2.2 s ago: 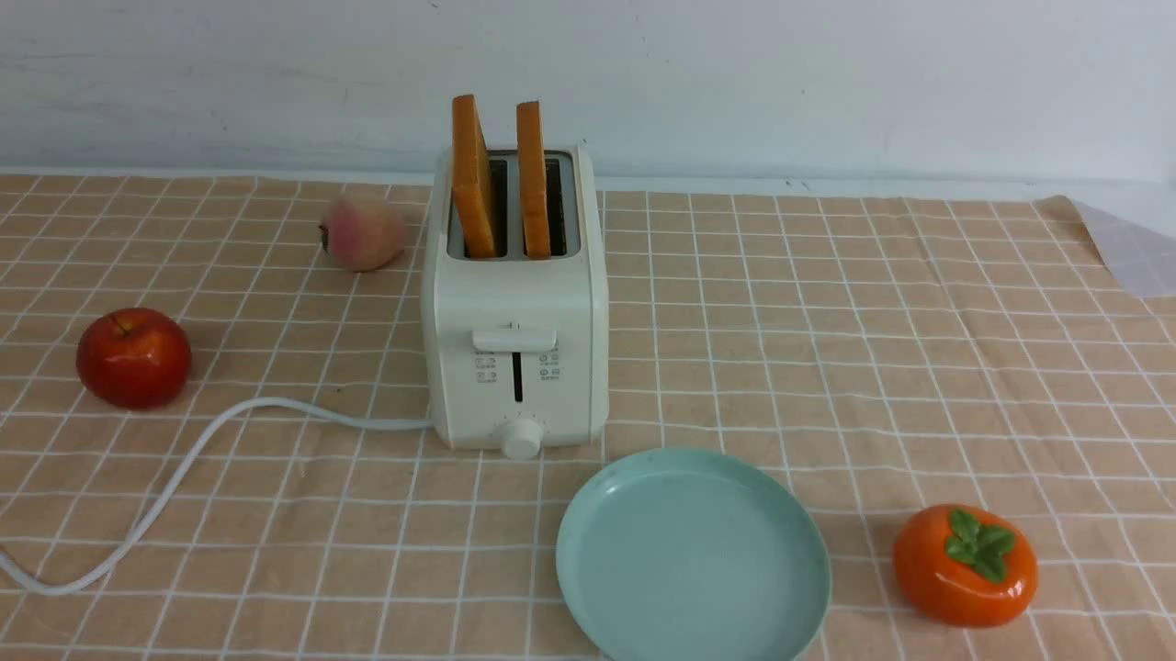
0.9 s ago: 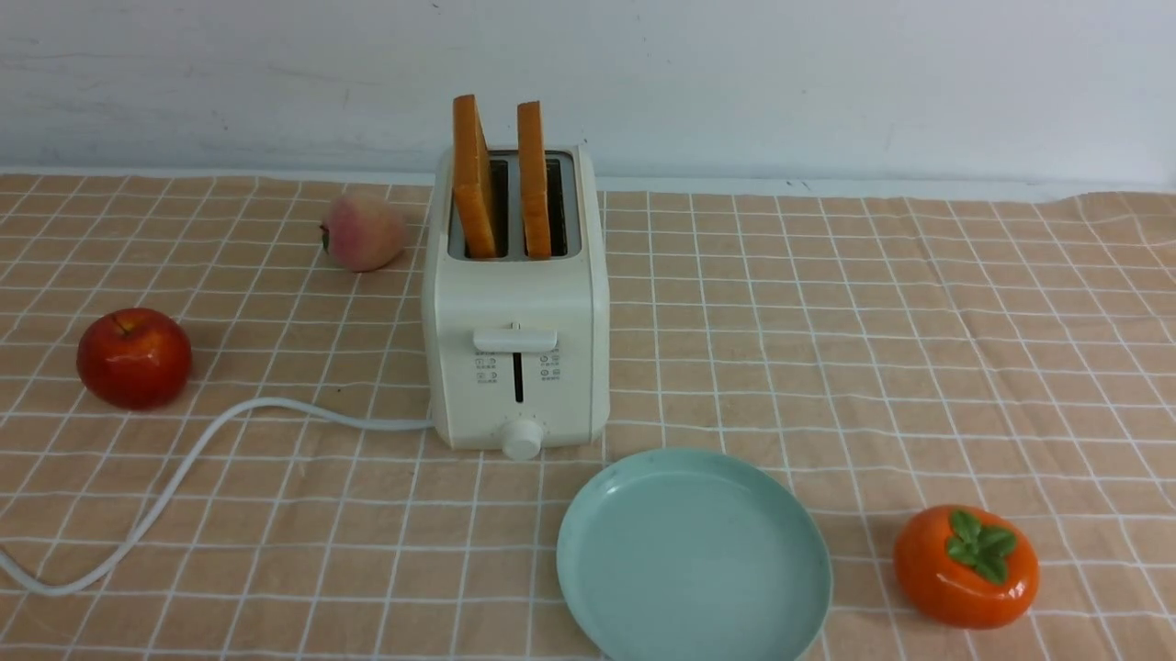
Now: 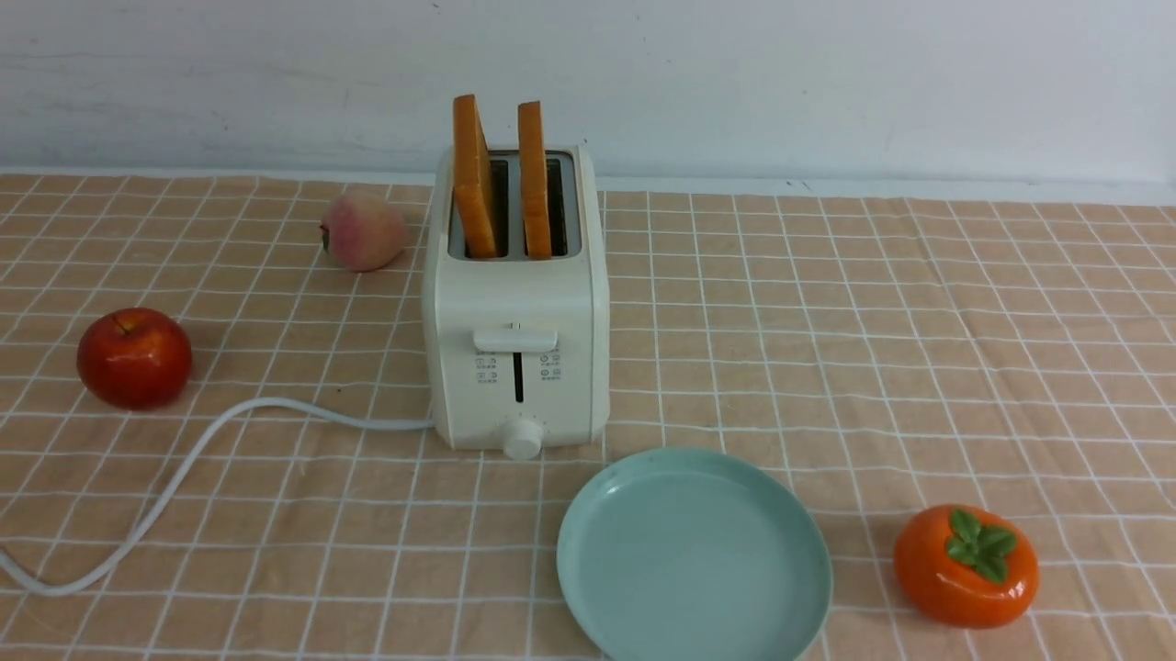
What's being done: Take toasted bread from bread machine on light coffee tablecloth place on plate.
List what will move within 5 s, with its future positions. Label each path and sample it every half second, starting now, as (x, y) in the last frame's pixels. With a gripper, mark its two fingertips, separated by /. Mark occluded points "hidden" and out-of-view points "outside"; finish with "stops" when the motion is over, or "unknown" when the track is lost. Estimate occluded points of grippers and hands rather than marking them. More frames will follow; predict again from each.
toasted bread slice: (535, 189) (535, 189) (535, 189) (535, 189) (535, 189) (544, 176) (560, 151) (821, 18) (770, 223) (718, 428) (688, 552)
robot's left gripper: outside outside (133, 476)/(182, 457) (178, 496)/(225, 477) (176, 515)/(224, 497) (180, 556)/(228, 536) (182, 556)/(231, 536) (184, 556)/(232, 536) (201, 559)/(248, 537) (208, 568)/(255, 545) (215, 562)/(261, 539)
robot's right gripper: outside outside (894, 388)/(931, 393) (590, 157)/(635, 160) (498, 163)/(563, 157) (505, 194)/(560, 184) (563, 120)/(580, 115) outside (828, 406)/(844, 405) (675, 497)/(688, 496) (758, 393)/(821, 377)

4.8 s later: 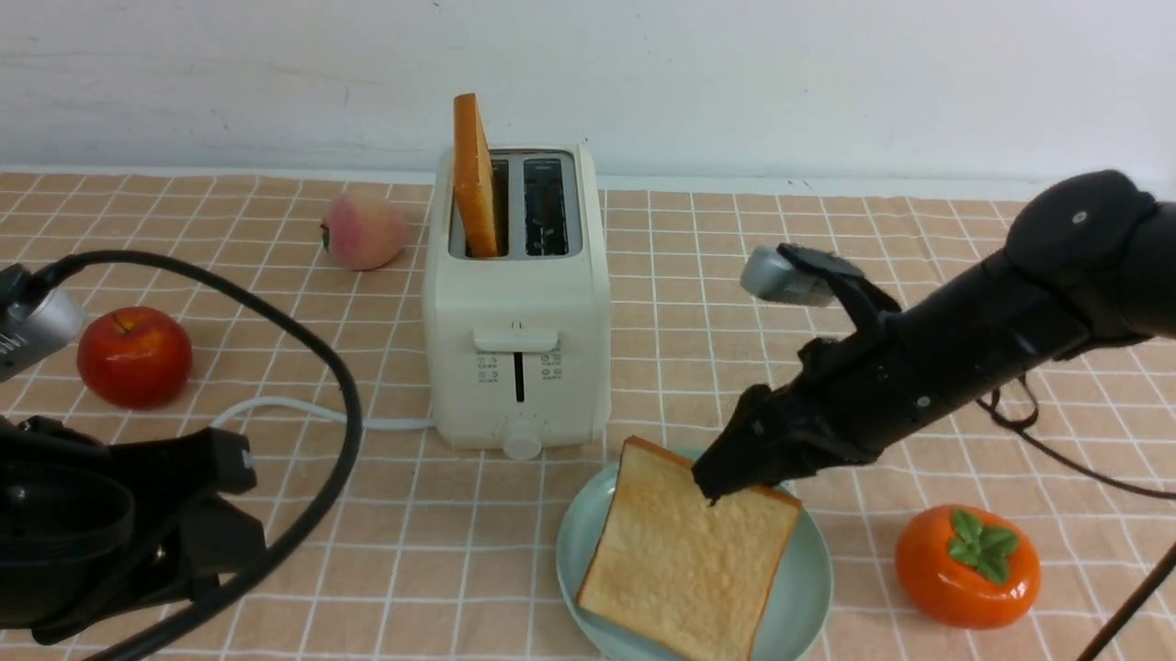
toasted bread slice: (476, 187) (476, 187) (476, 187) (476, 187) (476, 187) (476, 187) (465, 160) (231, 90) (441, 301) (623, 471) (639, 519)
robot's left gripper: (209, 569)/(255, 545) (275, 507)/(316, 484) (227, 348)/(273, 341) (143, 254)/(203, 242) (298, 144)/(380, 121) (425, 183)/(495, 168) (447, 142)/(463, 140) outside (440, 416)/(457, 411) (646, 500)/(658, 495) (596, 552)/(671, 538)
robot's right gripper: (694, 489)/(738, 478) (776, 266)/(830, 254) (803, 242)/(826, 233) (820, 276)/(882, 248) (802, 284)/(874, 256) (807, 296)/(878, 267) (827, 294)/(891, 266) (848, 288)/(896, 265) (857, 306)/(905, 283) (854, 308)/(902, 285) (856, 320)/(903, 297)

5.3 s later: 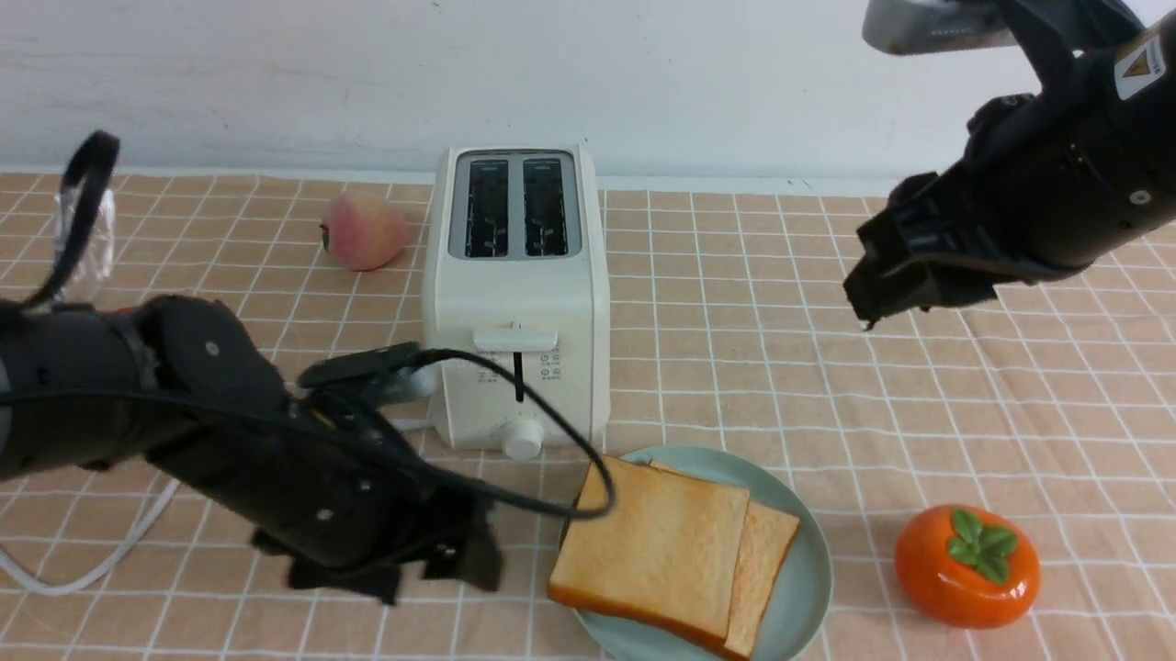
robot's left gripper: (415, 580)/(505, 573) (330, 574)/(353, 571) outside outside outside outside outside stops
robot's right gripper: (851, 298)/(903, 283) (1047, 344)/(1087, 344) outside outside outside outside outside outside outside outside outside

